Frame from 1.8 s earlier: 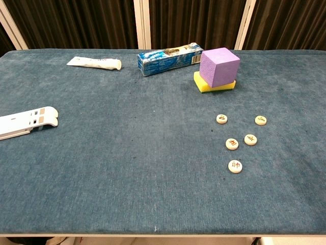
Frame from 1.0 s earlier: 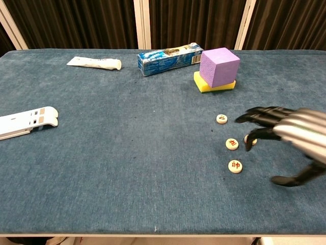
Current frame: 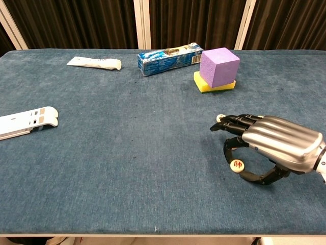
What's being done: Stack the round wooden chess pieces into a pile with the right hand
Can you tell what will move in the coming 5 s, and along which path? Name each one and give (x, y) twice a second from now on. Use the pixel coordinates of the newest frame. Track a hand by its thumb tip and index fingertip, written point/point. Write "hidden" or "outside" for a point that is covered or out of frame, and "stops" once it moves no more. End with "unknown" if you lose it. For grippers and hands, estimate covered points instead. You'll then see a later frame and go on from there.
round wooden chess piece with red character: (237, 166) (239, 137) (235, 140) (233, 140) stops
round wooden chess piece with black character: (250, 140) (250, 140) (250, 140) (250, 140) (250, 140) (250, 140) (250, 133) (238, 134) (236, 136) stops
right robot hand: (241, 174)/(230, 162) (242, 144)/(233, 134) (238, 148)/(229, 137) (237, 146)/(227, 137) (251, 138)/(236, 123) (256, 144)/(245, 131) (255, 139)/(246, 127) (244, 140)/(234, 129) (242, 142)/(231, 130) (243, 130)/(229, 115) (235, 123)/(222, 110)

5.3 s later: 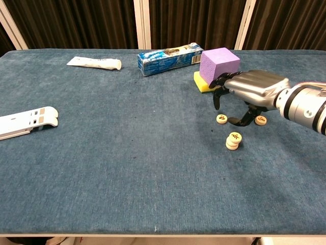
round wooden chess piece with black character: (222, 119) (222, 119) (226, 116) (233, 116) (238, 131) (238, 135) stops
round wooden chess piece with black character: (260, 120) (260, 120) (260, 120) (260, 120) (260, 120) (260, 120) (260, 120) (260, 120) (259, 118) (257, 115) (248, 122)
right robot hand: (229, 120)/(217, 109) (228, 124)/(219, 114) (231, 121)/(222, 111) (239, 121)/(229, 111) (244, 135)/(233, 126) (245, 138)/(231, 128) (264, 126)/(249, 114) (274, 121)/(261, 109) (268, 121)/(258, 110) (263, 118)/(254, 109) (254, 126)/(244, 117)

